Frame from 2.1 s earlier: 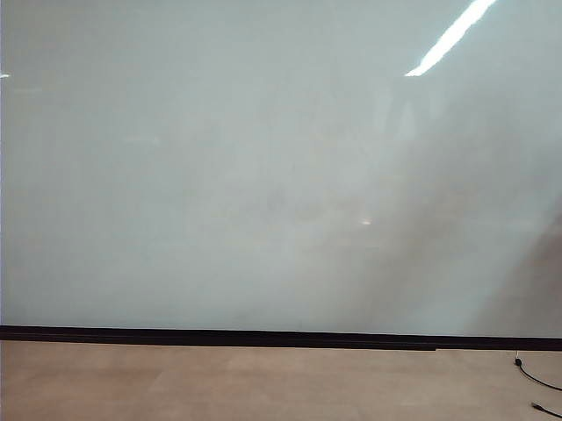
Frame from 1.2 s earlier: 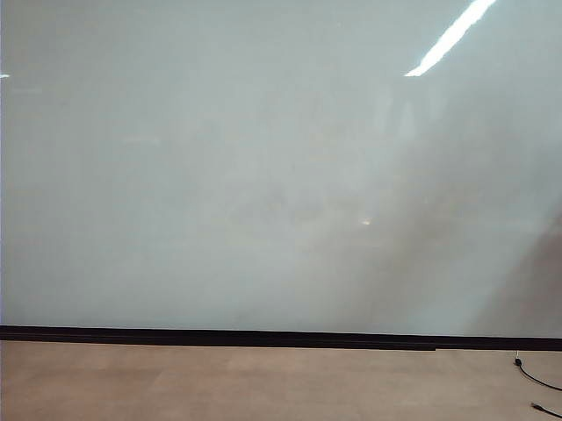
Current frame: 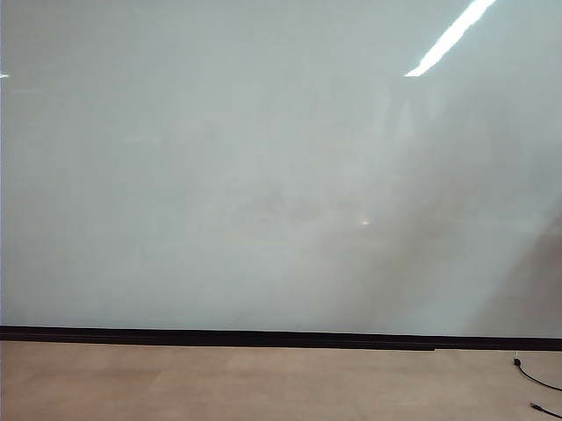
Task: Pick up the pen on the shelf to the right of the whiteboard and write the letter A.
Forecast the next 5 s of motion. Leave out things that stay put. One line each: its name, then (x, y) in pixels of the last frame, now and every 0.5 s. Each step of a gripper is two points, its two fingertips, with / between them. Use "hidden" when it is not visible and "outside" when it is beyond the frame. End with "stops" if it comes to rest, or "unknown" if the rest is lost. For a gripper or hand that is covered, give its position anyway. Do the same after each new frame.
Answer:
black and white marker pen: hidden hidden hidden (448, 46) (348, 85) (275, 115) (287, 122) (295, 137) (299, 130) (307, 100) (318, 69)
robot's right gripper: outside outside outside (478, 26)/(484, 26) (317, 89)/(321, 88) (277, 100)/(281, 98) (284, 110)/(288, 107) (294, 129)/(298, 126) (297, 119)/(301, 117) (307, 87)/(311, 84) (322, 47)/(326, 45)

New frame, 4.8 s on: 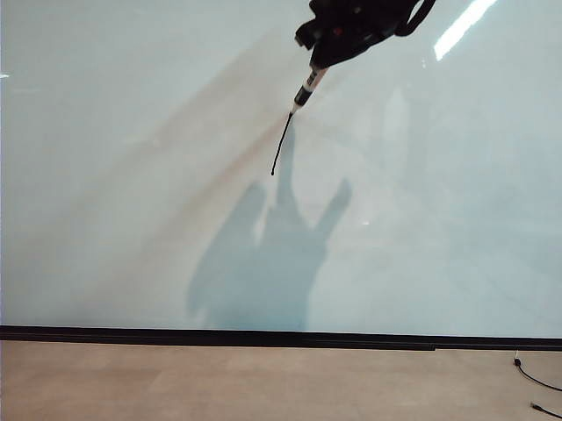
black and white marker pen: (315, 77) (323, 58) (342, 98) (329, 100) (315, 76) (326, 79) (329, 84) (330, 90) (344, 106) (349, 116) (355, 126)
robot's right gripper: (316, 62)/(320, 60) (323, 42)/(328, 39) (333, 80)/(338, 77) (327, 88)/(333, 90) (313, 69)/(318, 73) (330, 69)/(335, 73) (333, 79)/(338, 83) (337, 85)/(342, 88) (348, 101)/(353, 104) (355, 110)/(360, 113) (362, 122)/(367, 125)

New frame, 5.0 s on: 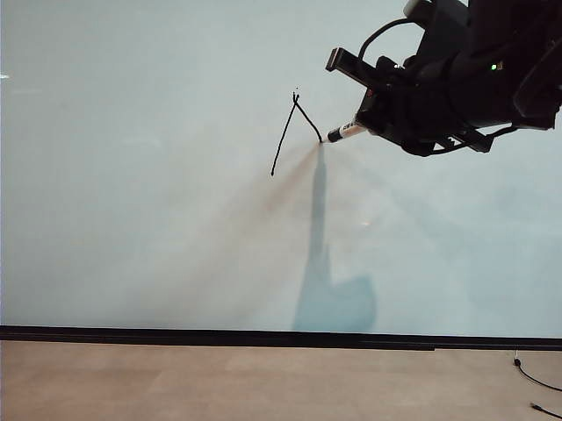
black and white marker pen: (356, 127) (367, 148) (336, 144) (275, 118) (293, 119) (306, 113) (313, 111) (313, 111) (326, 107) (333, 105) (342, 98)
robot's right gripper: (362, 122)/(367, 125) (381, 146)/(386, 148) (343, 138)/(348, 141) (277, 109)/(282, 109) (294, 109)/(299, 109) (307, 99)/(313, 99) (310, 100)/(316, 99) (314, 100)/(319, 100) (327, 95)/(333, 94) (336, 93)/(342, 92) (340, 93)/(345, 92)

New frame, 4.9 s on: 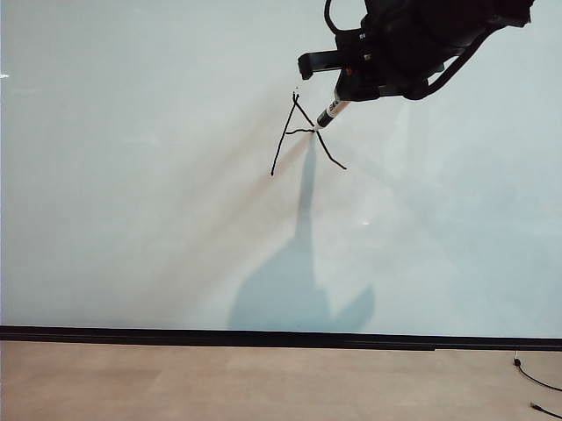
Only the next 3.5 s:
black and white marker pen: (338, 105) (372, 41) (440, 64) (503, 111) (525, 148) hidden hidden hidden
robot's right gripper: (340, 93)/(345, 92) (353, 27)/(359, 26) (504, 32)/(511, 31) outside (559, 134)/outside outside outside outside

